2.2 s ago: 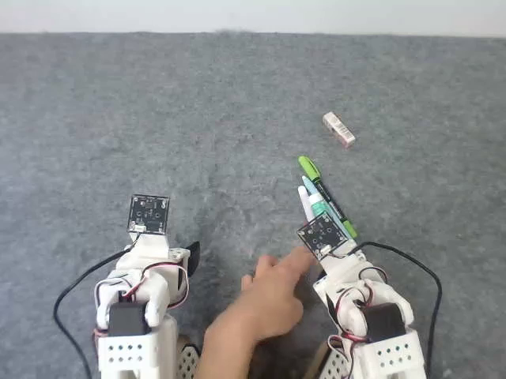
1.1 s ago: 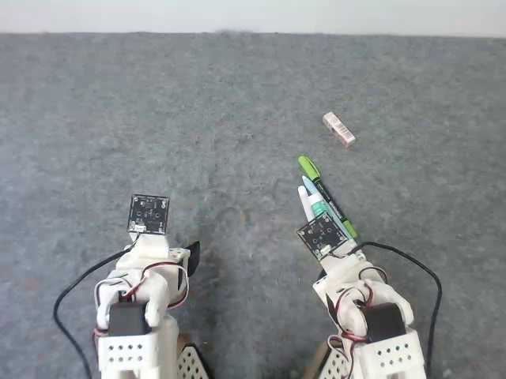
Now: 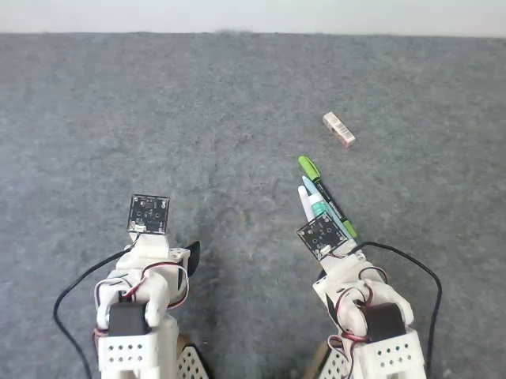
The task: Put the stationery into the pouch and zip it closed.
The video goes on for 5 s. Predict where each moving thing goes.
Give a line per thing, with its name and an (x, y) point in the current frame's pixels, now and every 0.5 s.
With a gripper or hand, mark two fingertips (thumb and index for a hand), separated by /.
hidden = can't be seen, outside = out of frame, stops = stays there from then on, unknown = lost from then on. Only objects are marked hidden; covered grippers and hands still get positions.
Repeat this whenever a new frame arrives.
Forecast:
translucent blue zip pouch: hidden hidden (107, 189) (185, 188) (263, 186) stops
right gripper: (315, 265)/(328, 253) (315, 265)/(328, 253) (315, 265)/(328, 253) (315, 265)/(328, 253) (315, 265)/(328, 253) (315, 265)/(328, 253) (315, 265)/(328, 253) (315, 265)/(328, 253) (323, 257)/(340, 246) (312, 255)/(335, 245) (285, 258)/(314, 250)
human hand: outside outside (59, 286)/(83, 246) (129, 266)/(141, 223) (199, 246)/(199, 201) outside outside outside outside outside outside

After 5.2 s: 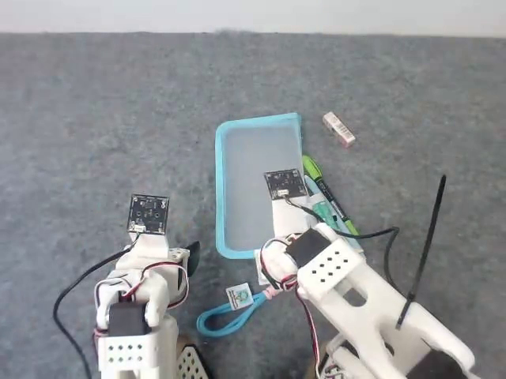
translucent blue zip pouch: (263, 186) (263, 186) (263, 186) (260, 182) (258, 177) (256, 174) (254, 173) (252, 171) (252, 171) (253, 168) (258, 149)
green and black marker: (330, 196) (330, 196) (330, 196) hidden hidden hidden hidden (338, 189) stops
light blue pen: (335, 217) (335, 217) (335, 217) hidden hidden hidden hidden (346, 208) stops
green and white glue stick: (326, 220) (326, 220) (326, 220) hidden hidden hidden hidden hidden hidden hidden (339, 215)
white pen: (315, 227) (315, 227) (315, 227) hidden hidden hidden hidden hidden hidden hidden (333, 225)
right gripper: (274, 259)/(305, 253) (275, 268)/(305, 264) (273, 278)/(291, 273) (292, 260)/(305, 256) (310, 242)/(320, 239) (314, 237)/(324, 232) (307, 239)/(321, 232) (300, 241)/(318, 232) (300, 249)/(319, 240) (308, 242)/(316, 238) (322, 179)/(329, 176)

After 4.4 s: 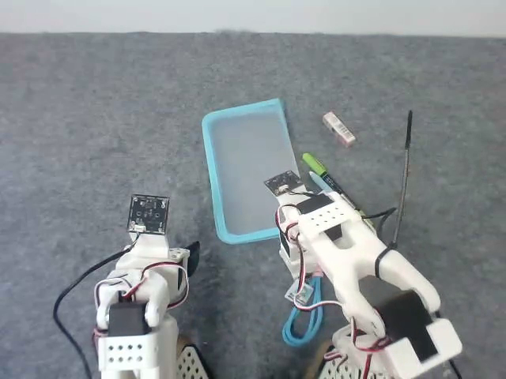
translucent blue zip pouch: (252, 171) (257, 153) (253, 136) (239, 134) (236, 143) (241, 141) (247, 139) (214, 145) (209, 151) (226, 154) (241, 161)
left gripper: (156, 237)/(198, 242) (156, 237)/(198, 242) (156, 237)/(198, 242) (153, 234)/(195, 238) (157, 223)/(198, 228) (177, 207)/(219, 217) (197, 191)/(239, 206) (200, 191)/(242, 205) (169, 177)/(217, 180) (169, 148)/(219, 148) (195, 115)/(242, 117)
right gripper: (305, 254)/(313, 250) (319, 192)/(326, 189) (301, 134)/(307, 131) (253, 120)/(259, 115) (246, 143)/(251, 139) (257, 144)/(263, 139) (268, 145)/(274, 140) (244, 165)/(250, 160) (254, 197)/(260, 192) (276, 205)/(281, 200) (285, 202)/(290, 197)

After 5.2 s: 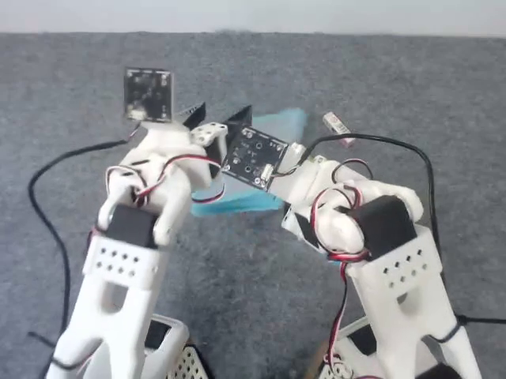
translucent blue zip pouch: (247, 163) (267, 148) (227, 156) (245, 158) (249, 165) (253, 168) (236, 135) (222, 133) (242, 153) (257, 159) (262, 139)
left gripper: (205, 102)/(251, 105) (204, 168)/(251, 178) (198, 179)/(239, 184) (136, 157)/(176, 144) (140, 134)/(182, 128) (150, 142)/(195, 137) (206, 179)/(246, 187) (179, 154)/(218, 149) (146, 143)/(189, 135) (141, 138)/(184, 132) (199, 169)/(241, 175)
right gripper: (289, 201)/(294, 196) (299, 156)/(304, 151) (251, 151)/(256, 147) (249, 190)/(254, 186) (253, 191)/(259, 186) (257, 193)/(263, 188) (248, 144)/(253, 139) (246, 161)/(251, 156) (256, 184)/(262, 179) (267, 191)/(273, 187) (266, 164)/(272, 159)

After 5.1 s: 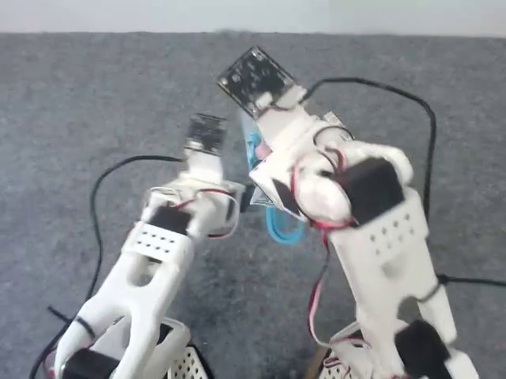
translucent blue zip pouch: (263, 134) (236, 142) (236, 158) (234, 156) (234, 155) (233, 156) (233, 154) (235, 149) (234, 150) (230, 154) (231, 154)
left gripper: (213, 177)/(255, 186) (168, 137)/(210, 136) (165, 144)/(206, 137) (153, 158)/(195, 152) (157, 185)/(206, 199) (166, 203)/(212, 229) (178, 196)/(224, 225) (177, 185)/(227, 209) (179, 184)/(231, 208) (185, 186)/(235, 212) (176, 193)/(230, 217)
right gripper: (266, 157)/(271, 152) (253, 209)/(259, 205) (256, 238)/(262, 234) (253, 231)/(259, 227) (256, 228)/(262, 224) (257, 229)/(263, 225) (257, 230)/(263, 225) (258, 231)/(264, 226) stops

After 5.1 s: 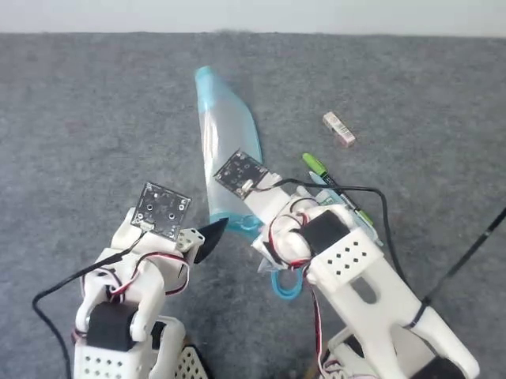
translucent blue zip pouch: (231, 154) (235, 150) (233, 148) (235, 143) (238, 139) (239, 139) (238, 139) (244, 141) (245, 143) (232, 148) (228, 146)
left gripper: (174, 194)/(229, 218) (175, 194)/(229, 217) (176, 192)/(229, 216) (178, 184)/(229, 206) (182, 178)/(232, 200) (192, 178)/(239, 202) (181, 177)/(229, 200) (188, 176)/(230, 199) (185, 173)/(219, 194) (150, 171)/(171, 174) (156, 177)/(166, 177)
right gripper: (262, 233)/(267, 228) (268, 226)/(273, 222) (265, 226)/(270, 221) (262, 229)/(267, 224) (259, 231)/(265, 227) (259, 231)/(265, 227) (258, 233)/(263, 228) (250, 239)/(255, 234) (245, 244)/(251, 239) (252, 245)/(258, 240) (253, 247)/(259, 242)

